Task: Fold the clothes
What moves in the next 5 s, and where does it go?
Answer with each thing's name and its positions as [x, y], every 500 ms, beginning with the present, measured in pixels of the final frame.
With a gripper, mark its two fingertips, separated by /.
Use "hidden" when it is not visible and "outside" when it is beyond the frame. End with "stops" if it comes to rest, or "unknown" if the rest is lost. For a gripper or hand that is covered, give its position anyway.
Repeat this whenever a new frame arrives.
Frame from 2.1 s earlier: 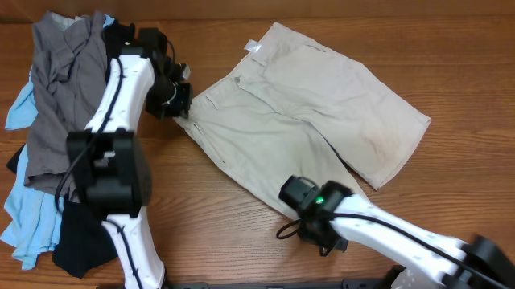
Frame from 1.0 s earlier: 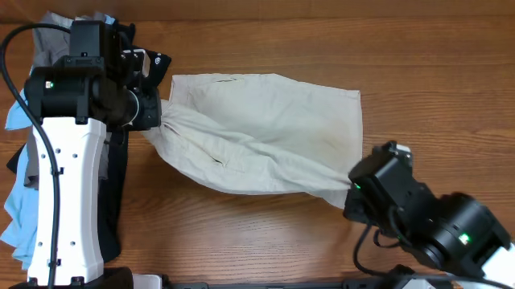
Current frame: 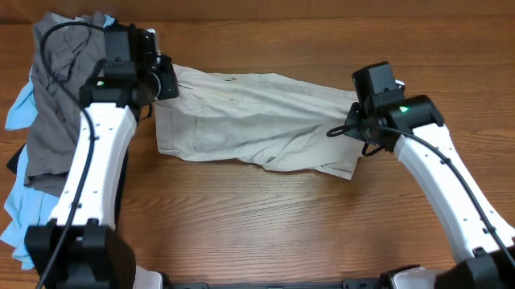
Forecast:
beige shorts: [257, 120] [260, 120] [263, 120] [263, 120] [263, 120] [263, 120] [261, 120] [260, 127] [259, 133] [257, 140] [253, 143]
robot's left gripper: [164, 81]/[164, 80] [181, 62]/[201, 60] [163, 98]/[200, 96] [146, 112]/[179, 105] [169, 105]/[199, 102] [171, 99]/[200, 96] [171, 100]/[193, 98] [183, 97]/[184, 97] [174, 130]/[176, 129] [161, 116]/[163, 115] [277, 104]/[279, 104]
robot's right gripper: [364, 128]/[364, 128] [353, 114]/[369, 120] [334, 111]/[367, 118] [328, 116]/[362, 122] [327, 117]/[361, 122] [326, 117]/[362, 122] [327, 117]/[362, 123] [324, 119]/[357, 125] [325, 116]/[325, 116] [320, 136]/[320, 136] [318, 139]/[318, 139]

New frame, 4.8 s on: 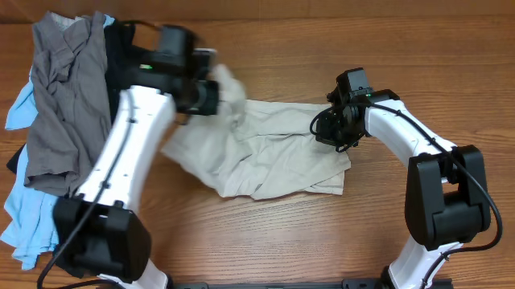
beige shorts: [256, 144] [250, 142] [243, 140] [234, 139] [247, 142] [261, 142] [265, 140] [264, 140] [304, 122] [355, 100] [405, 77]
robot's left gripper: [213, 104]/[214, 104] [303, 108]/[305, 108] [227, 93]/[229, 93] [171, 100]/[173, 100] [238, 97]/[240, 97] [275, 110]/[312, 116] [233, 83]/[274, 85] [187, 83]/[230, 84] [182, 83]/[226, 85] stops
robot's right gripper: [319, 139]/[319, 139] [316, 137]/[316, 137] [315, 137]/[315, 137] [313, 138]/[313, 138] [309, 137]/[309, 137] [317, 133]/[322, 135] [316, 119]/[342, 128] [299, 145]/[322, 149] [298, 148]/[300, 148] [329, 117]/[330, 117] [436, 101]/[436, 102]

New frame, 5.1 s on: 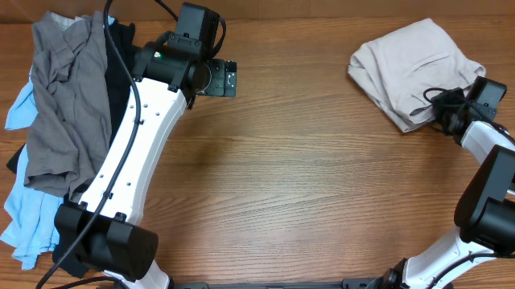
beige shorts: [415, 72] [442, 72] [453, 72] stops
robot's left gripper: [182, 79]/[226, 81] [183, 78]/[226, 80] [183, 77]/[227, 79] [183, 77]/[227, 79] [183, 77]/[227, 79] [183, 77]/[227, 79] [183, 77]/[227, 79] [183, 77]/[227, 79] [183, 77]/[227, 79] [178, 80]/[222, 83] [136, 48]/[188, 46]
robot's right gripper: [441, 101]/[441, 102] [469, 88]/[469, 104] [473, 71]/[488, 107] [381, 93]/[410, 102] [360, 103]/[393, 97] [389, 120]/[438, 113] [366, 161]/[406, 155] [366, 164]/[406, 160] stops

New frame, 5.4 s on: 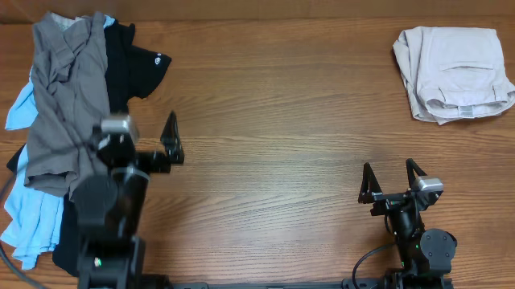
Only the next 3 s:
robot's left gripper: [124, 114]/[173, 114] [128, 153]/[174, 154] [138, 165]/[181, 167] [144, 170]/[186, 171] stops

